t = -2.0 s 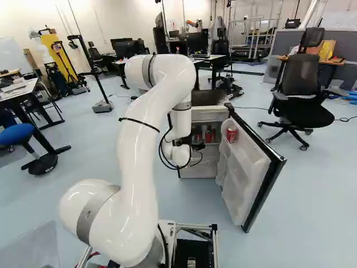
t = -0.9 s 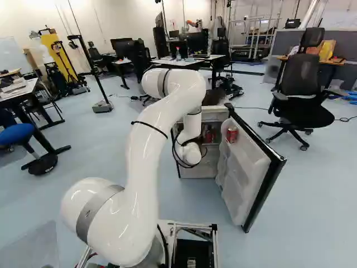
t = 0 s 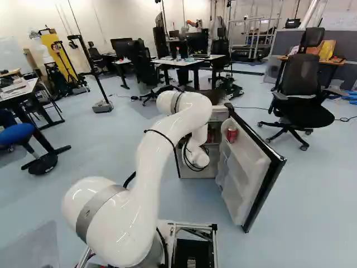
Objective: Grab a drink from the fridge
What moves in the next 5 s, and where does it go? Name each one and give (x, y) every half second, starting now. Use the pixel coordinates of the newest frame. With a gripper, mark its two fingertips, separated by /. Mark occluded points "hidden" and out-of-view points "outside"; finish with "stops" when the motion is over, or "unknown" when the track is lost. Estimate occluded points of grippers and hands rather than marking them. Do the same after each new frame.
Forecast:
robot gripper: (186, 143)/(206, 143) (187, 143)/(207, 143) (187, 142)/(207, 142) (187, 141)/(207, 141) (186, 140)/(206, 140) (186, 139)/(205, 139) (188, 138)/(203, 138) (190, 138)/(200, 138) stops

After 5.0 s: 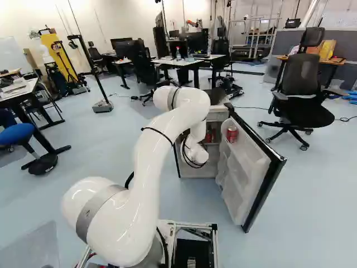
red soda can: hidden hidden hidden hidden hidden (196, 137) (194, 135) (193, 133) (192, 131) (191, 126) (191, 121)
robot gripper: (192, 138)/(200, 138) (192, 141)/(200, 141) (192, 141)/(201, 141) (191, 141)/(200, 141) (190, 139)/(200, 139) (191, 138)/(201, 138) (189, 136)/(199, 136) (188, 134)/(198, 134) (187, 131)/(197, 131) (186, 126)/(197, 126) (186, 121)/(197, 121)

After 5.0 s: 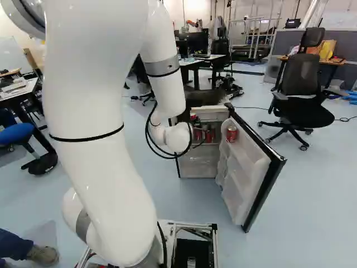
red soda can: (191, 121) (191, 114) (191, 108) (191, 101) (191, 98) (191, 96) (192, 95) (194, 94) (197, 95) (198, 95) (200, 96)
robot gripper: (186, 121)/(197, 121) (186, 115)/(197, 115) (186, 108)/(196, 108) (186, 102)/(196, 102) (186, 98)/(196, 98) (186, 96)/(196, 96) (187, 95)/(197, 95) (189, 95)/(199, 95) (192, 95)/(201, 95) (193, 96)/(204, 96) (194, 96)/(207, 96)

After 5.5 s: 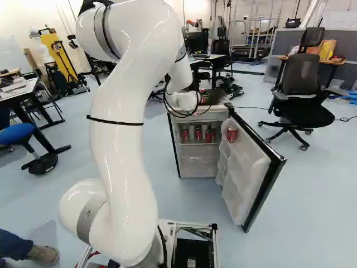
robot gripper: (194, 97)/(210, 97) (192, 96)/(210, 96) (189, 96)/(211, 96) (189, 96)/(212, 96) (190, 96)/(215, 97) (191, 97)/(218, 97) (195, 97)/(223, 99) (200, 97)/(229, 100) (206, 97)/(237, 103) (217, 100)/(249, 108) (231, 107)/(262, 115)

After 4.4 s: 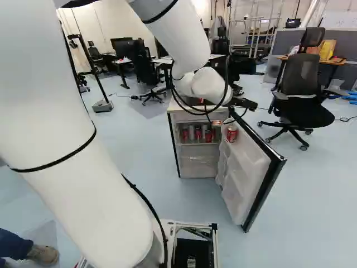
robot gripper: (214, 99)/(246, 107) (229, 106)/(261, 113) (236, 108)/(266, 120) (242, 111)/(271, 126) (249, 113)/(276, 133) (256, 116)/(284, 136) (260, 120)/(288, 139) (263, 126)/(290, 145) (264, 132)/(290, 152) (264, 135)/(288, 155) (262, 137)/(286, 157)

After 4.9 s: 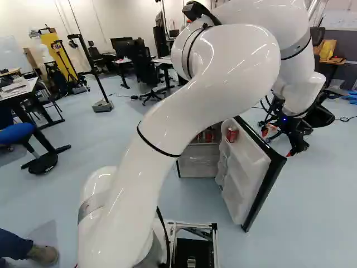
mini fridge door: (247, 166) (246, 167) (244, 168) (239, 168) (233, 169) (226, 169) (219, 168) (214, 167) (211, 166) (209, 166) (207, 165)
robot gripper: (263, 137)/(287, 157) (260, 138)/(284, 158) (257, 138)/(279, 159) (252, 140)/(274, 161) (247, 141)/(269, 162) (240, 142)/(262, 163) (233, 145)/(255, 165) (226, 147)/(248, 167) (219, 149)/(242, 166) (213, 148)/(237, 163) (208, 148)/(233, 159)

